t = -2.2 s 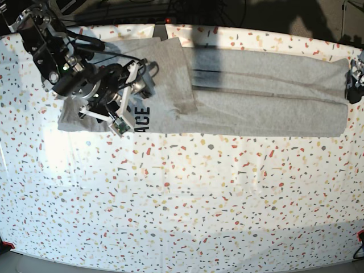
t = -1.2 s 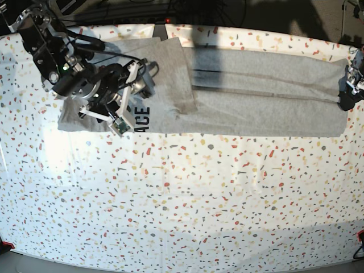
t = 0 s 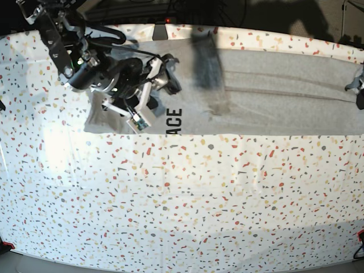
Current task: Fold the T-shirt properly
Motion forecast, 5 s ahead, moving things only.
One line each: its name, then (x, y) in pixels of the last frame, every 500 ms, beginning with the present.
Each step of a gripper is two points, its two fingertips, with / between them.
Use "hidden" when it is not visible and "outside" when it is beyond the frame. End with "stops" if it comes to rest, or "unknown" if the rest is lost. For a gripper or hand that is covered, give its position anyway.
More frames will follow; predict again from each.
grey T-shirt with black lettering: (230, 92) (251, 92) (223, 92) (218, 92) (214, 92) stops
robot's left gripper: (361, 106)/(360, 107) outside (307, 106)/(306, 106) (265, 101)/(264, 101) (250, 106)/(240, 104) (259, 116)/(248, 112) (262, 76)/(251, 71) (223, 74)/(218, 68) (310, 109)/(299, 107) stops
robot's right gripper: (183, 93)/(166, 109) (190, 93)/(173, 108) (187, 94)/(170, 110) (187, 94)/(170, 110) (187, 94)/(170, 110) (187, 94)/(170, 110) (187, 94)/(170, 110) (185, 94)/(168, 110) (136, 99)/(118, 112) (121, 82)/(106, 89) (149, 87)/(134, 94)

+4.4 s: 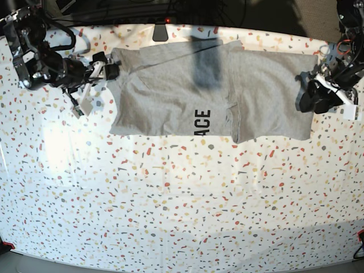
grey T-shirt with black lettering: (214, 92) (214, 92) (213, 91) (202, 90) (198, 92) (221, 94) (241, 95) (250, 95) (259, 94) stops
robot's left gripper: (313, 110)/(301, 107) (313, 110)/(300, 107) (313, 110)/(300, 107) (314, 106)/(302, 103) (315, 96)/(303, 95) (289, 94)/(277, 92) (288, 95)/(277, 92) (307, 97)/(295, 93) (338, 112)/(327, 109) (328, 111)/(323, 110) (283, 64)/(283, 64)
robot's right gripper: (123, 79)/(108, 87) (143, 88)/(129, 95) (152, 86)/(150, 86) (126, 102)/(125, 103) (150, 102)/(148, 104) (233, 104)/(231, 106) (292, 110)/(291, 112) (303, 100)/(301, 102) (334, 69)/(327, 86) (287, 115)/(278, 130) (232, 127)/(231, 128)

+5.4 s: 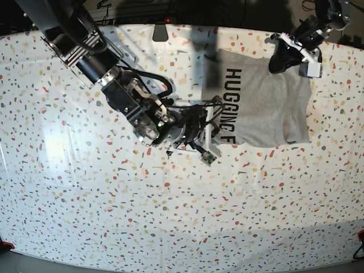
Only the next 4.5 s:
grey T-shirt with black lettering: (257, 99) (244, 121) (240, 129) stops
robot's left gripper: (274, 65)/(273, 65) (279, 119)/(279, 119) (279, 153)/(279, 153) (308, 144)/(308, 144) (316, 92)/(315, 92) (319, 57)/(319, 57) outside outside outside outside
robot's right gripper: (216, 131)/(215, 131) (199, 109)/(199, 110) (231, 86)/(231, 87) (192, 102)/(191, 102) (147, 91)/(146, 91) (98, 67)/(97, 67) outside outside outside outside

